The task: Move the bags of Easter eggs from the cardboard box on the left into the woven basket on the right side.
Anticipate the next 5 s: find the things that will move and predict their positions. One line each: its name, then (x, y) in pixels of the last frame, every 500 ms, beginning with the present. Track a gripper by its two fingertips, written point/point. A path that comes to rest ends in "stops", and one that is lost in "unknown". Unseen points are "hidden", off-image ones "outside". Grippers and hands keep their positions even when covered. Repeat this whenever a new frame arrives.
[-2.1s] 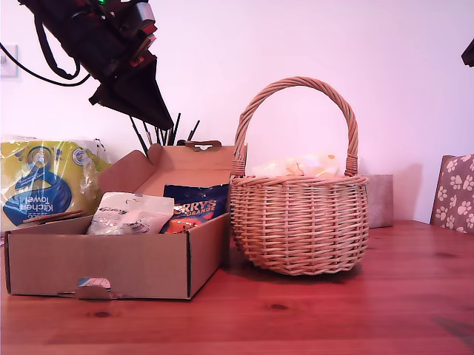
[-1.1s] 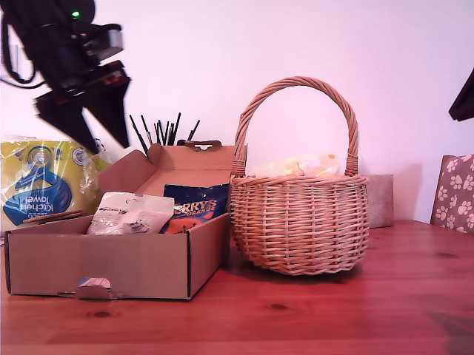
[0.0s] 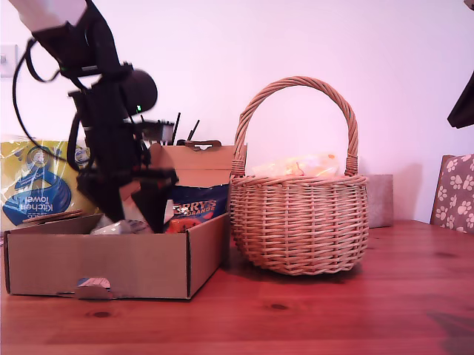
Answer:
white bag of Easter eggs: (129, 229) (120, 238) (118, 212) (116, 185) (169, 125) (219, 82) (260, 102) (300, 122) (297, 162) (293, 165) (290, 168)
robot's left gripper: (119, 226)/(154, 234) (108, 255)/(142, 265) (115, 253)/(129, 257) (133, 200)/(147, 199) (181, 65)/(192, 58) (247, 79)/(259, 74) (299, 104)/(312, 101) (314, 116)/(327, 116) (311, 163)/(333, 167) (281, 112)/(321, 107) (219, 91)/(244, 85)
robot's right gripper: (451, 123)/(452, 123) (451, 124)/(453, 125) (455, 125)/(456, 125) (456, 126)/(457, 126) (473, 113)/outside outside stops

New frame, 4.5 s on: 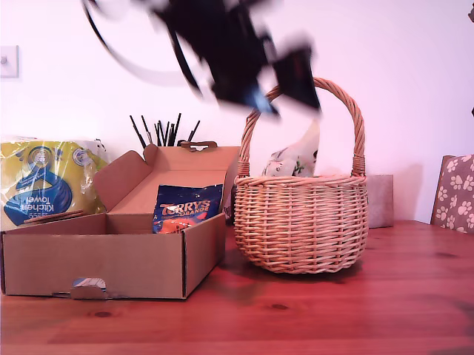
blue Terry's chocolate orange bag: (187, 218) (187, 218) (187, 218) (187, 218) (187, 218) (187, 218) (190, 218) (201, 219) (199, 221) (206, 197) (220, 157)
open cardboard box: (122, 231) (122, 231) (122, 231) (122, 231) (122, 231) (122, 231) (125, 231) (137, 231) stops
robot's left gripper: (281, 112)/(321, 107) (219, 91)/(244, 85) (170, 158)/(171, 158) (145, 165)/(153, 162) (142, 201)/(171, 195) (148, 223)/(177, 218) (156, 233)/(185, 227) (173, 232)/(195, 228) (178, 231)/(182, 230) (162, 213)/(166, 212) (157, 193)/(161, 191)
robot's right gripper: outside outside outside outside (398, 86)/(399, 86) outside outside outside outside outside outside

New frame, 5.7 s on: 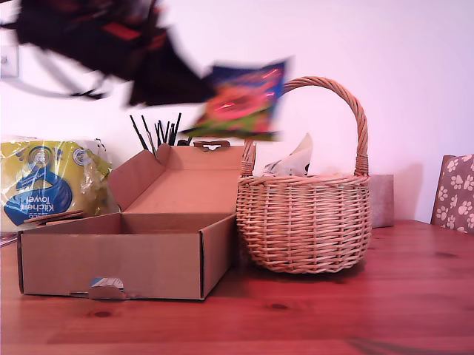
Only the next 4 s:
blue Terry's chocolate orange bag: (240, 101) (270, 126) (299, 151) (307, 158) (312, 152) (310, 154) stops
robot's left gripper: (209, 101)/(212, 96) (267, 89)/(272, 86) (279, 151)/(284, 150) (280, 168)/(286, 167) (261, 128)/(284, 122) (210, 82)/(212, 82) (85, 103)/(86, 103) (1, 41)/(2, 41) outside

